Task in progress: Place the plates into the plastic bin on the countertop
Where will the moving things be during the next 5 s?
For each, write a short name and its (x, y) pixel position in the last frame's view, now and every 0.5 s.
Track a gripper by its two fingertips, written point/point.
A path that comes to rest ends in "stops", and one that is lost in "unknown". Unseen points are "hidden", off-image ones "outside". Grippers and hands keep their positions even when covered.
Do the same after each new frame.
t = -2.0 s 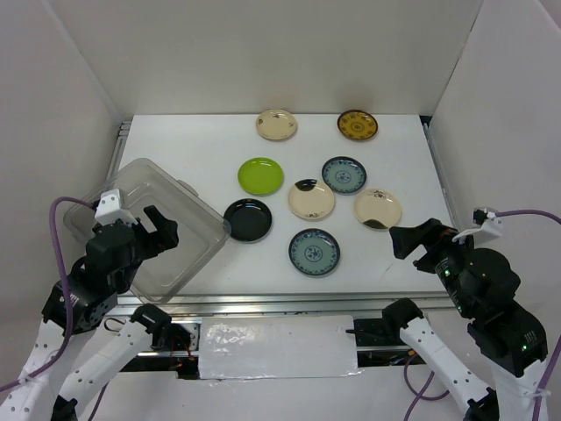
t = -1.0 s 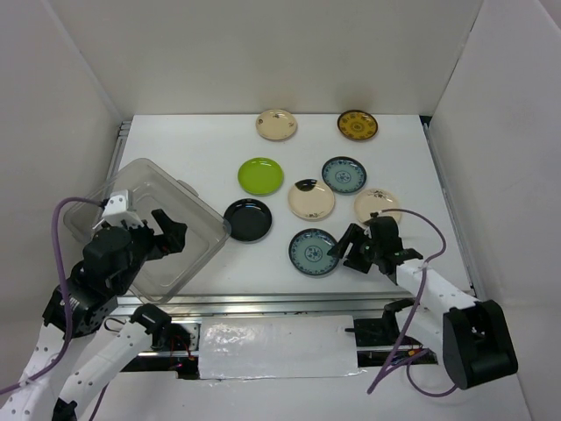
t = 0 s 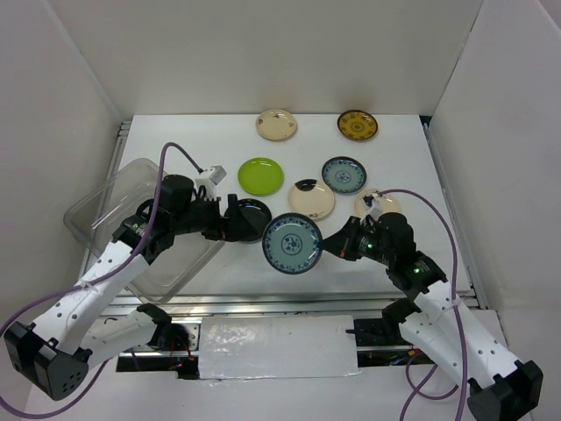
blue patterned plate: (292, 243) (275, 247) (234, 221) (183, 220) (147, 222) (149, 225) (149, 225) (149, 225) (149, 225) (149, 225) hidden
cream plate with dark patch: (311, 199) (311, 199) (311, 199) (311, 199) (311, 199) (310, 198) (300, 190) (264, 205) (193, 195) (144, 216) (147, 225)
robot's left gripper: (236, 229)/(257, 232) (251, 233)/(259, 233) (182, 196)/(182, 196) (129, 229)/(129, 229) (135, 240)/(150, 215) (128, 211)/(152, 187) (191, 204)/(217, 195) (253, 206)/(266, 206) (160, 192)/(160, 192) (130, 232)/(133, 224) (118, 235)/(131, 207)
robot's right gripper: (319, 244)/(319, 244) (303, 245)/(303, 245) (310, 214)/(329, 224) (319, 214)/(338, 227) (320, 218)/(337, 233) (325, 209)/(328, 212) (325, 205)/(325, 205) (300, 214)/(300, 214) (322, 206)/(339, 219) (347, 210)/(365, 224) (314, 234)/(333, 245)

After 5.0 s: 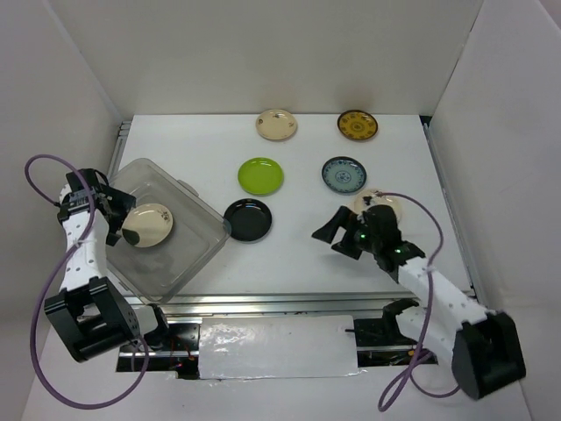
black plate: (248, 219) (248, 219) (248, 217) (257, 206) (236, 195) (162, 212) (146, 222) stops
green plate: (260, 175) (260, 175) (260, 175) (260, 175) (260, 175) (260, 175) (260, 175) (260, 175) (266, 189) (263, 200) (255, 199)
robot's left gripper: (118, 235)/(131, 207) (129, 213)/(153, 192) (138, 221)/(165, 204) (206, 212)/(229, 207) (231, 200)/(231, 200) (131, 223)/(131, 223) (120, 242)/(133, 215) (120, 226)/(142, 204) (149, 219)/(174, 203) (211, 189)/(235, 182) (229, 193)/(238, 190)
robot's right gripper: (314, 234)/(332, 245) (265, 225)/(282, 234) (267, 225)/(267, 225) (287, 209)/(287, 209) (276, 207)/(295, 214) (293, 217)/(312, 226) (283, 198)/(302, 211) (279, 177)/(287, 186) (281, 188)/(281, 188) (288, 202)/(288, 202) (280, 201)/(280, 201)

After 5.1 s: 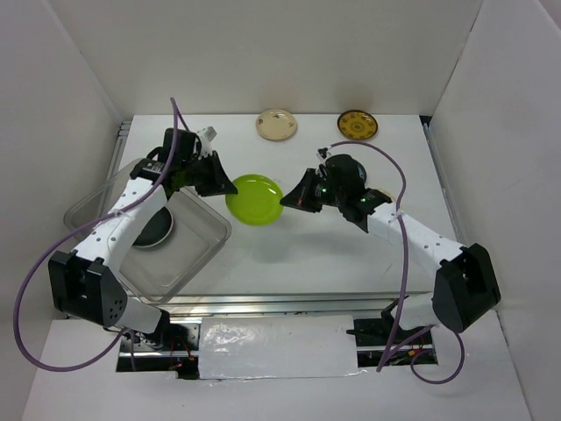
green plate: (254, 199) (147, 207) (142, 224) stops
cream plate with dark patch: (378, 209) (378, 209) (378, 209) (378, 208) (372, 206) (334, 201) (286, 207) (224, 216) (131, 226) (146, 221) (146, 222)
robot's left gripper: (234, 191)/(235, 191) (127, 216)/(127, 216) (115, 245)/(125, 216) (160, 210)/(184, 195) (188, 216)/(215, 208) (229, 206)/(254, 202) (257, 203)/(266, 202) (151, 200)/(151, 200) (114, 243)/(116, 236) (128, 225)/(141, 199) (153, 205)/(178, 187)
robot's right gripper: (281, 201)/(281, 201) (301, 205)/(320, 214) (332, 207)/(351, 217) (381, 219)/(392, 243) (383, 218)/(385, 225) (349, 209)/(349, 209) (302, 220)/(302, 220) (320, 191)/(337, 205) (343, 189)/(358, 206) (344, 185)/(358, 203) (351, 182)/(354, 186)

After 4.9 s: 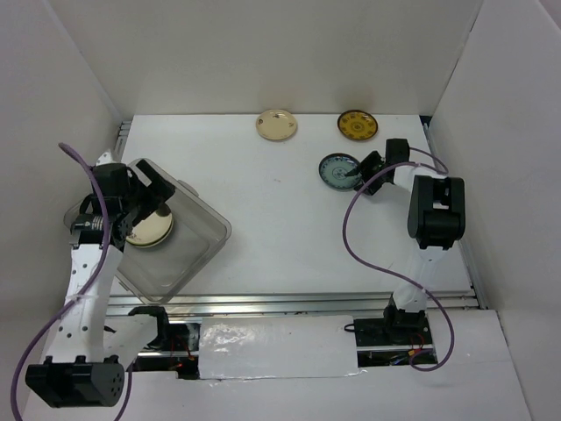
blue patterned plate: (341, 171) (336, 174) (288, 179) (239, 185) (157, 213) (145, 220) stops
yellow patterned plate: (358, 125) (358, 125) (358, 125) (358, 125) (358, 125) (358, 125) (358, 125) (358, 125) (358, 127) (346, 134) (290, 166)
robot's left gripper: (148, 207)/(171, 186) (182, 202)/(211, 191) (231, 191)/(256, 187) (213, 185)/(213, 185) (114, 222)/(114, 222) (123, 218)/(142, 194) (161, 217)/(188, 205) (160, 214)/(189, 204) (159, 213)/(188, 203) (180, 197)/(207, 189) (252, 162)/(274, 158)
robot's right gripper: (347, 176)/(356, 188) (352, 186)/(352, 186) (300, 197)/(300, 197) (294, 189)/(309, 198) (306, 203)/(322, 212) (327, 180)/(343, 195) (362, 137)/(369, 159) (365, 134)/(367, 144) (365, 139)/(366, 142) (367, 158)/(367, 158) (308, 177)/(308, 177)

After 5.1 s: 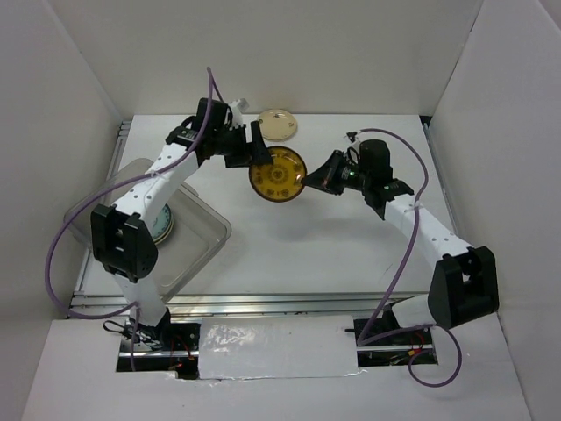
yellow patterned plate: (278, 174) (204, 176) (153, 211) (145, 220) stops
cream floral plate: (276, 125) (276, 125) (276, 125) (276, 125) (276, 125) (276, 125) (276, 125) (275, 121) (289, 132) (184, 178) (148, 211)
robot's left gripper: (253, 165)/(273, 161) (210, 167)/(210, 167) (120, 224)/(121, 223) (116, 210)/(133, 183) (229, 144)/(247, 127) (255, 151)/(268, 132) (257, 140)/(262, 125) (260, 135)/(260, 134) (270, 138)/(270, 137) (143, 160)/(144, 159) (120, 225)/(121, 223)
robot's right gripper: (304, 180)/(304, 180) (306, 182)/(319, 195) (308, 209)/(322, 220) (314, 213)/(328, 220) (322, 226)/(335, 234) (322, 231)/(333, 240) (323, 239)/(333, 247) (326, 241)/(337, 247) (329, 240)/(342, 246) (330, 234)/(347, 243) (331, 233)/(350, 240)

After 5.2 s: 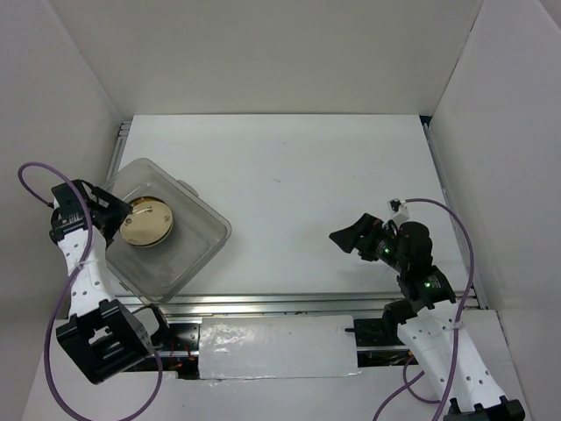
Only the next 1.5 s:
robot's left gripper: (111, 238)/(127, 212) (126, 216)/(155, 201) (115, 267)/(148, 253) (99, 282)/(131, 262)
robot's right gripper: (331, 234)/(350, 240) (365, 208)/(393, 211) (440, 273)/(469, 265) (465, 301)/(491, 291)

